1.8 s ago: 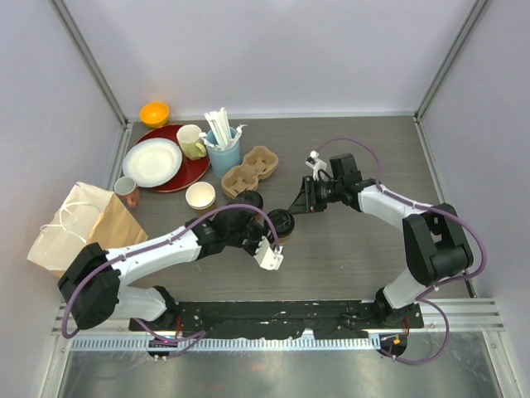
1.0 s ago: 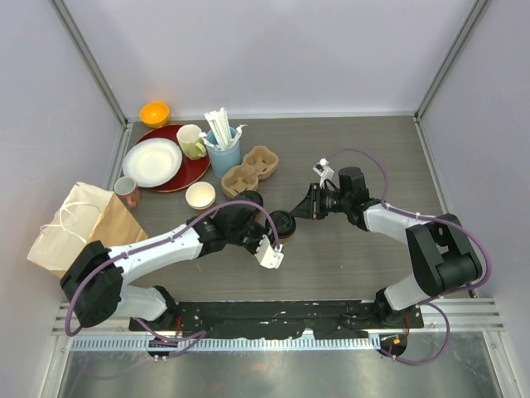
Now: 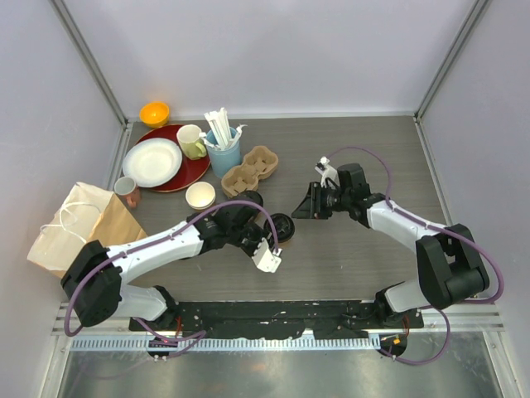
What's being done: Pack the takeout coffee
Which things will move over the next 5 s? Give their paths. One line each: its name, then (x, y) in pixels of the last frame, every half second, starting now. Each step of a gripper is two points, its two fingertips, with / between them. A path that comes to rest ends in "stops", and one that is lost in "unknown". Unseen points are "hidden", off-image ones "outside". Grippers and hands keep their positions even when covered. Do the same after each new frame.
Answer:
robot's left gripper: (269, 240)/(268, 242) (270, 238)/(268, 241) (272, 234)/(270, 239) (273, 234)/(271, 237) (273, 235)/(272, 238) (273, 234)/(271, 238) (268, 235)/(265, 243) (262, 210)/(262, 228) (196, 181)/(215, 195) (127, 168)/(157, 176) (97, 215)/(123, 218)
robot's right gripper: (293, 215)/(297, 216) (294, 217)/(298, 217) (295, 221)/(297, 221) (295, 220)/(296, 220) (296, 221)/(296, 221) (297, 223)/(298, 223) (298, 229)/(301, 229) (294, 210)/(307, 206) (275, 214)/(291, 204) (263, 201)/(278, 189) (262, 204)/(277, 192)

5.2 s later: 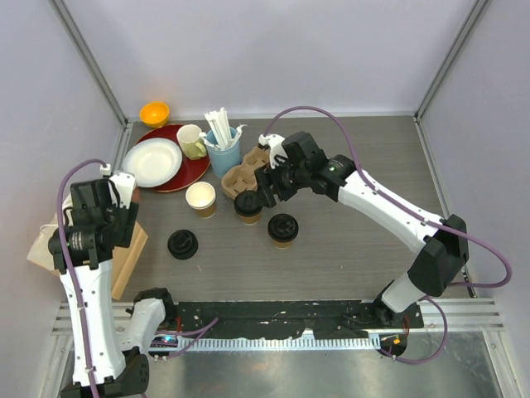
brown paper bag: (87, 235) (88, 237) (88, 237) (87, 233) (105, 183) (169, 146) (279, 150) (330, 176) (341, 199) stops
robot's left gripper: (96, 229)/(121, 233) (102, 222)/(125, 228) (95, 222)/(120, 229) (106, 228)/(107, 228) (97, 192)/(98, 192) (136, 124)/(136, 124) (290, 147)/(290, 147) (331, 180)/(331, 180) (337, 218)/(337, 218) (346, 192)/(336, 216) (333, 166)/(332, 204)
robot's right gripper: (257, 203)/(272, 192) (256, 207)/(271, 196) (258, 208)/(273, 197) (259, 209)/(273, 197) (262, 208)/(277, 197) (310, 151)/(329, 149) (363, 147)/(383, 150) (400, 148)/(426, 156) (417, 149)/(445, 160) (403, 149)/(431, 157) (393, 141)/(421, 147)

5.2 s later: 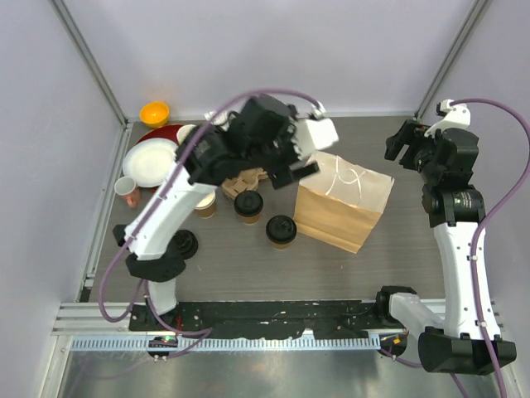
cardboard cup carrier: (250, 171) (250, 171) (250, 171) (250, 171) (250, 169) (250, 164) (251, 158) (253, 151) (257, 163) (265, 188) (272, 200)
robot's left gripper: (284, 138)/(297, 172) (223, 169)/(238, 176) (216, 171)/(230, 172) (219, 177)/(232, 178) (225, 179)/(228, 179) (226, 177)/(226, 177) (229, 168)/(230, 168) (227, 151)/(227, 151) (215, 152)/(216, 152) (237, 170)/(237, 171) (247, 184)/(247, 185)
robot's right gripper: (390, 140)/(417, 145) (386, 138)/(412, 144) (385, 140)/(411, 146) (385, 140)/(410, 145) (384, 140)/(410, 145) (383, 140)/(408, 145) (380, 141)/(405, 145) (371, 127)/(394, 124) (300, 133)/(317, 116) (271, 202)/(276, 170) (280, 217)/(277, 194)

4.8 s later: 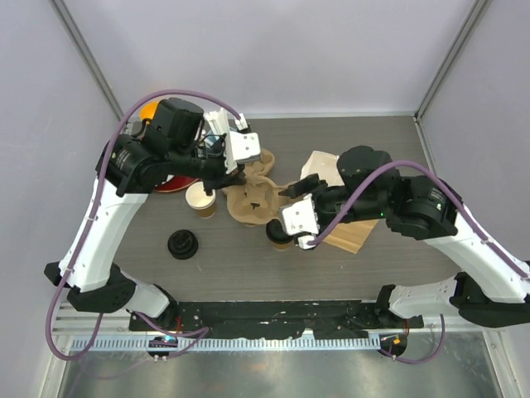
cardboard cup carrier: (272, 200) (272, 201) (272, 189) (271, 184) (267, 183) (277, 176) (340, 135) (385, 99) (397, 102) (391, 124) (394, 134)
robot's left gripper: (246, 181)/(246, 181) (243, 186)/(243, 187) (238, 182)/(238, 182) (238, 179)/(238, 180) (236, 176)/(236, 177) (234, 172)/(237, 176) (234, 152)/(246, 181) (302, 179)/(292, 206) (314, 193)/(306, 208) (321, 211)/(321, 211) (333, 213)/(333, 216)
robot's right gripper: (286, 223)/(279, 193) (268, 192)/(279, 178) (257, 186)/(280, 176) (265, 179)/(286, 171) (261, 176)/(276, 170) (265, 171)/(267, 170) (340, 125)/(343, 124) (396, 90)/(398, 91) (404, 96)/(406, 97) (398, 116)/(401, 116) (401, 127)/(403, 127)

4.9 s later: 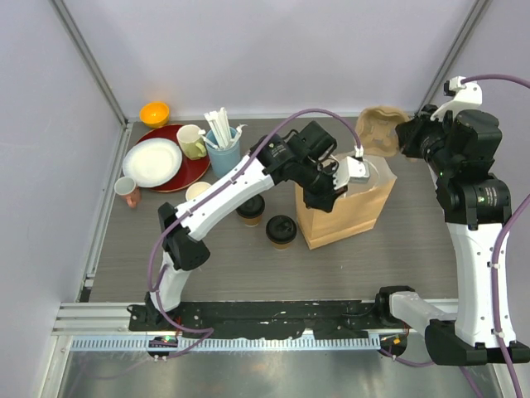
brown paper bag: (343, 199) (349, 214) (349, 214) (349, 208) (348, 203) (348, 197) (347, 197) (345, 202) (347, 204) (345, 208) (345, 208)
cardboard cup carrier: (393, 133) (396, 139) (384, 151) (378, 165) (373, 179) (368, 193) (356, 194) (343, 204) (342, 205) (342, 209) (342, 211)
robot's left gripper: (332, 211)/(332, 212) (345, 194)/(345, 218) (314, 152)/(319, 174) (327, 170)/(330, 187) (327, 183)/(327, 183) (327, 172)/(327, 172) (330, 174)/(330, 174) (329, 173)/(329, 173) (330, 176)/(330, 177) stops
robot's right gripper: (400, 127)/(402, 127) (404, 133)/(406, 133) (390, 143)/(392, 143) (376, 166)/(378, 167) (372, 178)/(373, 178) (372, 188)/(374, 188) (355, 182)/(357, 182) (348, 201)/(350, 201) (344, 204)/(346, 204) (343, 212)/(345, 212) (347, 211)/(349, 211)

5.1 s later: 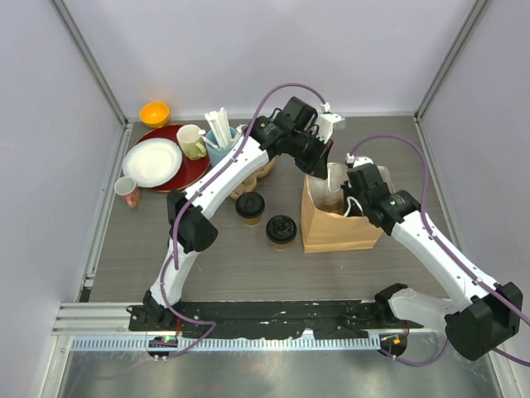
robot's right gripper: (346, 211)/(348, 211) (342, 214)/(344, 214) (341, 215)/(343, 215) (333, 218)/(335, 217) (334, 213)/(336, 213) (338, 205)/(339, 204) (333, 214)/(334, 213) (327, 217)/(340, 209) (325, 222)/(346, 209) (328, 215)/(352, 207) (333, 201)/(357, 192)

